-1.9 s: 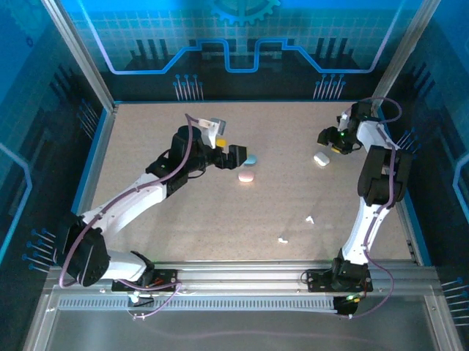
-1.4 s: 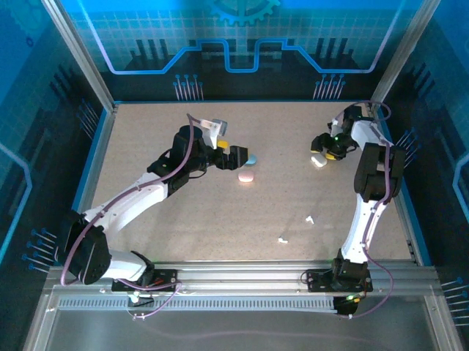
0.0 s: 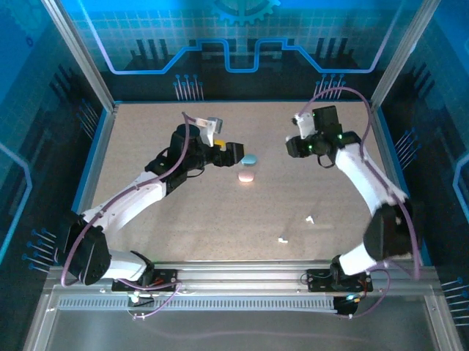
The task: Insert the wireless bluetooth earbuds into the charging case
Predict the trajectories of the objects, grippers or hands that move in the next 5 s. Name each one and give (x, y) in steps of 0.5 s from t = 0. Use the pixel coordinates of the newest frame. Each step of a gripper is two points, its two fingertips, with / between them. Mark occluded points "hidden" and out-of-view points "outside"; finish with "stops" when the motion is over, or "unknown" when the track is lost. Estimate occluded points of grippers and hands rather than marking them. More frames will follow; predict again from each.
white charging case: hidden hidden (259, 158) hidden hidden (253, 159) (252, 153) (252, 149) stops
robot's left gripper: (224, 143)/(243, 147) (239, 142)/(250, 147) (252, 149)/(260, 154) (258, 153)/(263, 157) (262, 155)/(264, 157) (256, 155)/(258, 158) (252, 147)/(253, 152) (251, 147)/(253, 152) (254, 152)/(255, 157) (253, 147)/(254, 152) (253, 146)/(255, 152)
robot's right gripper: (290, 147)/(299, 144) (265, 162)/(270, 150) (262, 164)/(267, 151) (261, 163)/(266, 150) (260, 163)/(266, 149) (266, 159)/(277, 142) (264, 148)/(271, 141) (261, 147)/(268, 143) (261, 142)/(268, 137) (258, 141)/(263, 148) (252, 140)/(254, 150)

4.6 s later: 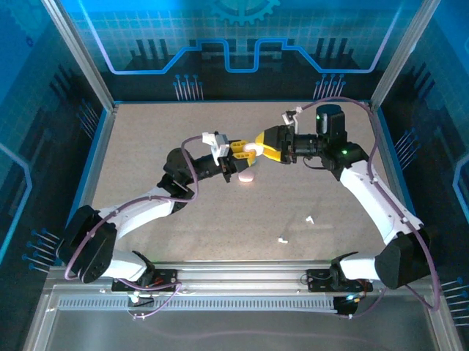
robot's right gripper: (257, 141)/(262, 151) (252, 140)/(254, 149) (252, 140)/(253, 149) (258, 138)/(264, 144) (262, 152)/(272, 147) (260, 149)/(271, 144) (262, 139)/(274, 135) (313, 169)/(324, 176) (306, 205)/(319, 213) (304, 209)/(317, 217) (298, 214)/(311, 221)

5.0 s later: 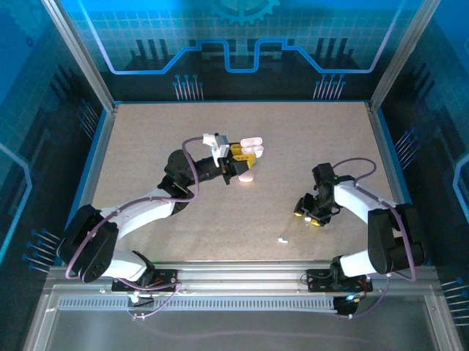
robot's right gripper: (298, 214)/(311, 221) (302, 217)/(315, 222) (303, 215)/(314, 219) (304, 217)/(313, 219) (305, 217)/(312, 219) (302, 195)/(309, 196) (281, 146)/(289, 144) (264, 145)/(271, 142) (261, 146)/(269, 143) (259, 145)/(266, 142) (258, 148)/(265, 145)

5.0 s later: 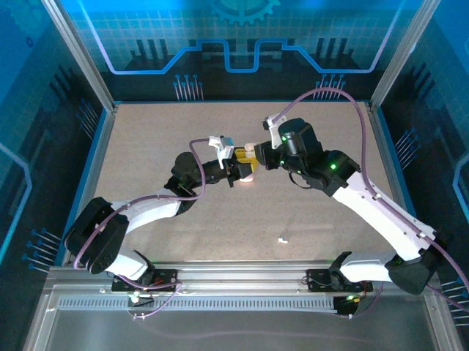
white charging case: (255, 153) (255, 152) (254, 151) (254, 151) (252, 150) (249, 150) (245, 152) (240, 154) stops
white earbud: hidden hidden hidden (249, 153) (247, 152) (245, 152) (240, 154) (236, 157) (233, 158) stops
robot's left gripper: (256, 154)/(258, 159) (255, 153)/(258, 158) (255, 153)/(257, 157) (255, 153)/(257, 158) (254, 152)/(256, 157) (249, 150)/(251, 155) (239, 154)/(242, 159) stops
robot's right gripper: (258, 148)/(265, 145) (256, 151)/(265, 148) (256, 149)/(273, 145) (263, 147)/(273, 146) (267, 147)/(281, 147) (284, 196)/(299, 201) (276, 224)/(291, 228) (273, 234)/(287, 236) (273, 242)/(287, 242) (270, 237)/(283, 237) (277, 232)/(289, 231)

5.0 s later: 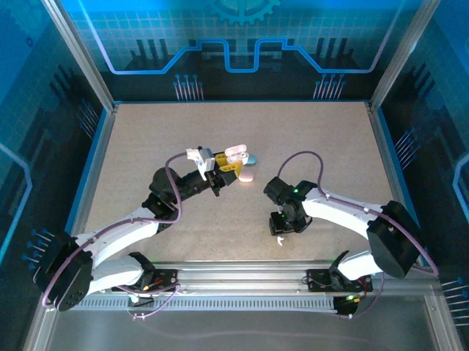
white charging case: (237, 155) (236, 155) (235, 155) (236, 155) (236, 155) (236, 155) (237, 156) (240, 158) (244, 159) (248, 161) (254, 162)
robot's left gripper: (237, 157)/(241, 163) (236, 157)/(240, 163) (236, 157)/(239, 162) (236, 157)/(240, 163) (237, 157)/(240, 163) (237, 157)/(240, 163) (237, 157)/(240, 163) (237, 157)/(241, 163) (241, 160)/(244, 165) (249, 164)/(253, 169) (259, 164)/(263, 170)
robot's right gripper: (277, 232)/(289, 231) (273, 231)/(287, 228) (273, 237)/(284, 235) (273, 237)/(284, 235) (277, 241)/(288, 240) (275, 238)/(285, 237) (275, 238)/(285, 237) (278, 235)/(284, 235) (284, 205)/(291, 206) (277, 160)/(283, 161) (261, 154)/(266, 155)

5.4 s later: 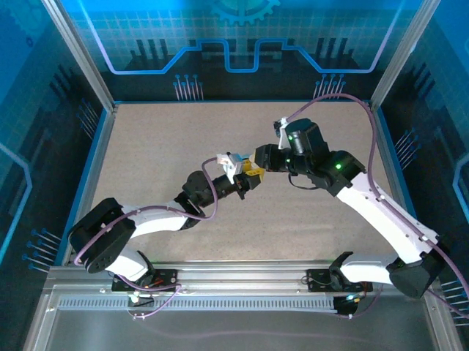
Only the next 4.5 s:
white charging case: (259, 163) hidden hidden hidden (260, 163) (261, 166) (259, 175) (258, 184) (256, 192) (252, 195)
robot's left gripper: (260, 163)/(264, 168) (259, 162)/(263, 167) (258, 160)/(263, 165) (258, 160)/(262, 164) (260, 164)/(263, 168) (260, 164)/(263, 169) (259, 163)/(262, 168) (255, 171)/(258, 174) (255, 192)/(259, 192) (242, 197)/(251, 195)
robot's right gripper: (256, 155)/(263, 156) (253, 158)/(259, 158) (251, 160)/(262, 159) (251, 150)/(266, 148) (264, 142)/(277, 144) (261, 149)/(271, 150) (268, 155)/(278, 157) (298, 160)/(309, 166) (296, 170)/(306, 177) (294, 172)/(305, 179)

